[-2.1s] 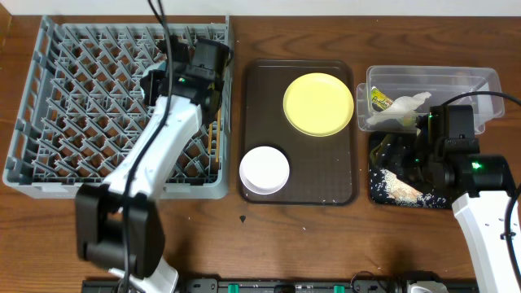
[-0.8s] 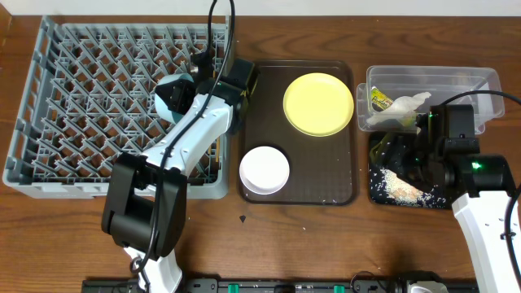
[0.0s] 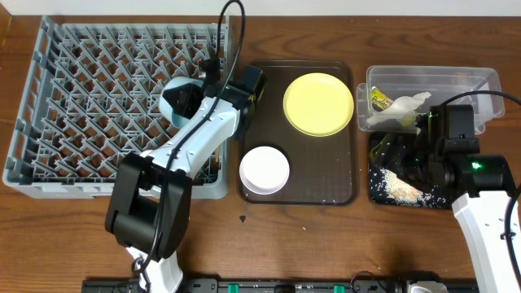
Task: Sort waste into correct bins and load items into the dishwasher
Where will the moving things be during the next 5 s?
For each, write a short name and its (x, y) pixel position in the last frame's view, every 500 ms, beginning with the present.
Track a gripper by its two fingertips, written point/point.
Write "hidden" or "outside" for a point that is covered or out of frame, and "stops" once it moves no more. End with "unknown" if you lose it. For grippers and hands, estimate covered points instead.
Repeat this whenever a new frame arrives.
light blue bowl: (180, 101) (175, 98) (180, 99) (181, 99) (181, 94) (183, 96) (191, 103) (198, 111) (203, 118) stops
robot's left gripper: (171, 94)/(171, 94) (168, 90)/(168, 90) (171, 93)/(172, 94) (168, 92)/(169, 92) (170, 91)/(171, 92) (174, 96)/(175, 96) (192, 101)/(198, 104) (200, 108)/(213, 112) (209, 113)/(226, 119) (248, 135)/(268, 141) (264, 155)/(280, 158)

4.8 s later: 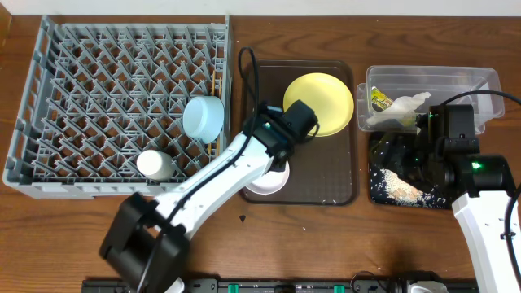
pale pink bowl: (265, 170) (265, 170) (265, 170) (269, 171) (280, 174) (286, 173) (230, 118) (152, 88) (127, 94) (129, 96) (128, 98)
robot's left gripper: (253, 151)/(273, 155) (290, 159)/(305, 163) (272, 161)/(287, 166) (243, 157)/(257, 159) (272, 164)/(282, 165) (271, 173)/(272, 173) (221, 115)/(222, 115) (126, 80)/(127, 80) (113, 91)/(114, 91) (124, 94)/(125, 95) (120, 96)/(122, 96)

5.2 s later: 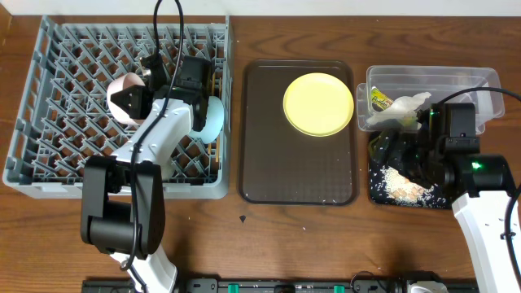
pale pink bowl: (127, 98) (133, 100) (145, 107) (157, 114) (163, 117) stops
yellow plate: (318, 104) (318, 104) (318, 104) (318, 104) (320, 106) (329, 113) (325, 128) (319, 128) (311, 119) (253, 73) (116, 84)
robot's left gripper: (119, 97)/(120, 97) (128, 99)/(129, 99) (149, 102)/(158, 105) (194, 93)/(214, 98) (279, 102)/(299, 105) (299, 131)/(312, 131) (289, 134)/(290, 133) (285, 134)/(296, 130) (287, 135)/(288, 135) (213, 77)/(214, 77) (74, 93)/(76, 92)

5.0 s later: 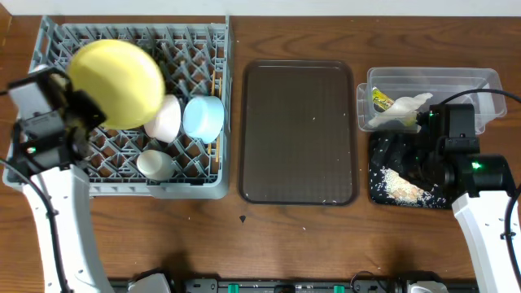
yellow plate: (116, 84) (90, 99) (94, 100) hidden hidden (113, 91) stops
robot's left gripper: (74, 93)/(76, 92) (52, 102)/(53, 102) (58, 96)/(60, 96) (86, 85)/(88, 85) (119, 85)/(138, 85) (134, 94)/(165, 94) (118, 121)/(167, 121) stops
robot's right gripper: (366, 152)/(401, 165) (366, 152)/(401, 165) (366, 150)/(401, 163) (366, 150)/(401, 163) (366, 150)/(401, 163) (365, 145)/(403, 158) (356, 141)/(394, 138) (357, 150)/(397, 138) (360, 159)/(404, 132) (360, 180)/(404, 161) (359, 178)/(402, 160)

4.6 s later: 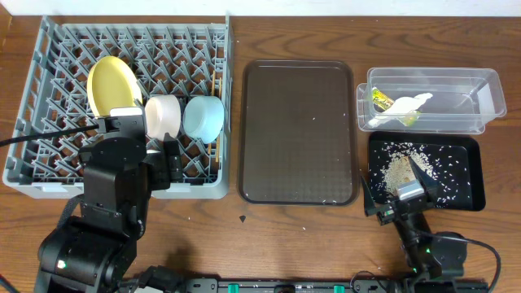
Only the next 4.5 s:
robot's left gripper: (117, 121)/(171, 121) (117, 121)/(171, 121) (117, 121)/(171, 121) (89, 139)/(140, 125) (99, 164)/(143, 148) (117, 167)/(158, 156) stops

